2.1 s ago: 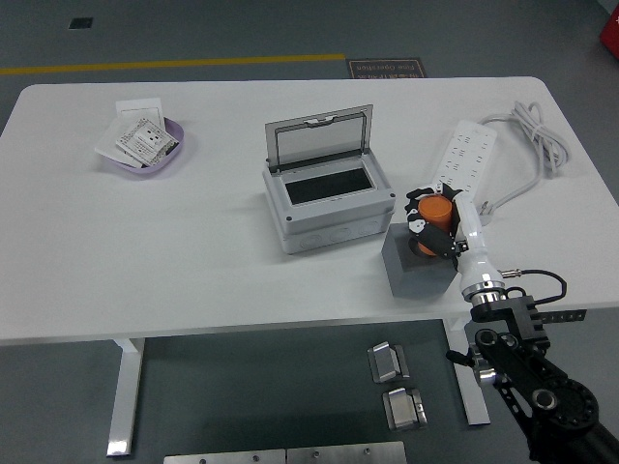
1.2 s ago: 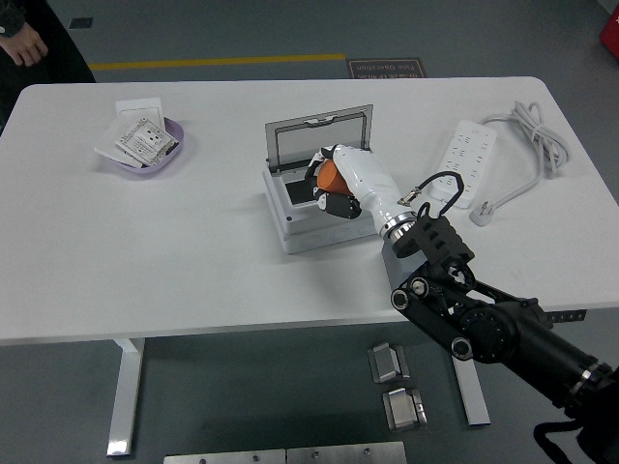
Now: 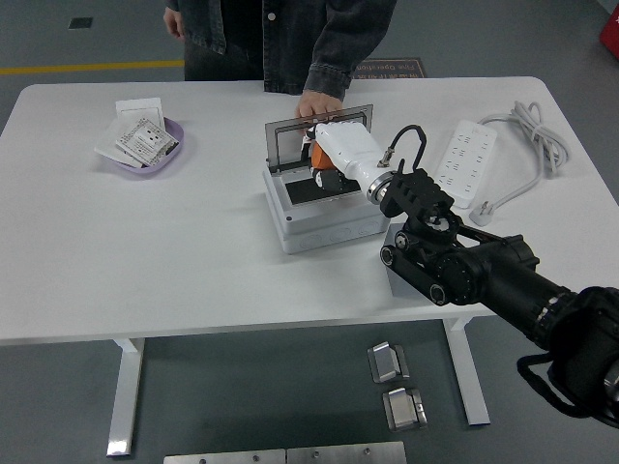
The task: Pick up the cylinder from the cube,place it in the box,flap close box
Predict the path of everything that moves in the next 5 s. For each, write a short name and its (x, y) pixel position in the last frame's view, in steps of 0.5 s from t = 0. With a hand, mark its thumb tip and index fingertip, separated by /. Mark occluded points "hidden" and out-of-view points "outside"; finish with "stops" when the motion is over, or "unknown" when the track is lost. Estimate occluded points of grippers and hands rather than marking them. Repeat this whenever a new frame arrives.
orange cylinder: (326, 161) (323, 162) (332, 181) (328, 186) (322, 188) (319, 190) (330, 188) (343, 188) stops
transparent hinged box lid: (319, 138) (319, 138) (320, 140) (320, 140) (320, 141) (319, 141) (319, 141) (319, 142) (318, 144) (319, 153) (321, 164)
white and black robot hand: (316, 177)/(304, 157) (314, 179)/(301, 160) (302, 194)/(296, 159) (301, 194)/(295, 159) (304, 156)/(303, 119) (309, 109)/(316, 71) (304, 119)/(310, 82) (302, 126)/(309, 90) (301, 149)/(308, 117) (294, 173)/(297, 139) (295, 195)/(295, 158)
human hand on the left: (182, 34)/(178, 39) (201, 33)/(198, 37) (189, 40)/(185, 44) (192, 41)/(188, 45) (182, 41)/(176, 45) (198, 65)/(191, 75) (284, 142)/(281, 175) (163, 71)/(161, 84) outside outside outside
human hand on the right: (297, 118)/(308, 137) (301, 122)/(309, 142) (301, 120)/(310, 136) (302, 120)/(310, 136) (304, 122)/(310, 144) (308, 125)/(309, 155) (308, 125)/(309, 155) (307, 125)/(309, 155) (303, 126)/(308, 155) stops

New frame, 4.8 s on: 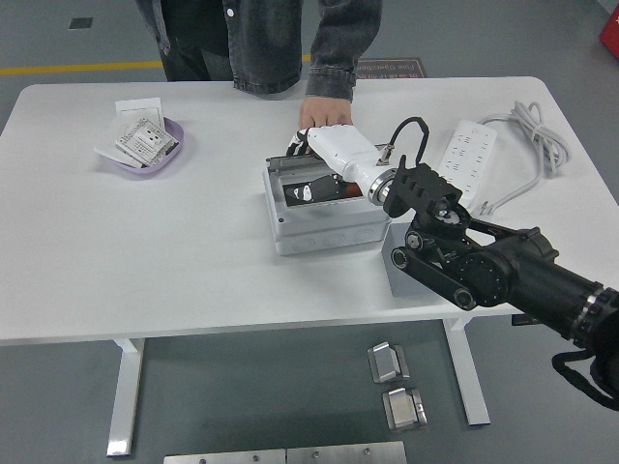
transparent hinged box lid: (320, 161) (322, 167) (325, 181) stops
white and black robot hand: (287, 192)/(288, 156) (306, 198)/(305, 162) (324, 201)/(324, 165) (378, 172)/(389, 133) (486, 157)/(510, 132) (535, 150)/(548, 138) (545, 147)/(555, 137) (545, 145)/(556, 136) (510, 144)/(522, 134) (466, 156)/(477, 145) (455, 159)/(458, 145)
human hand on the right: (301, 130)/(309, 155) (298, 128)/(307, 152) (300, 130)/(309, 157) (286, 112)/(306, 116) outside outside outside outside outside outside outside

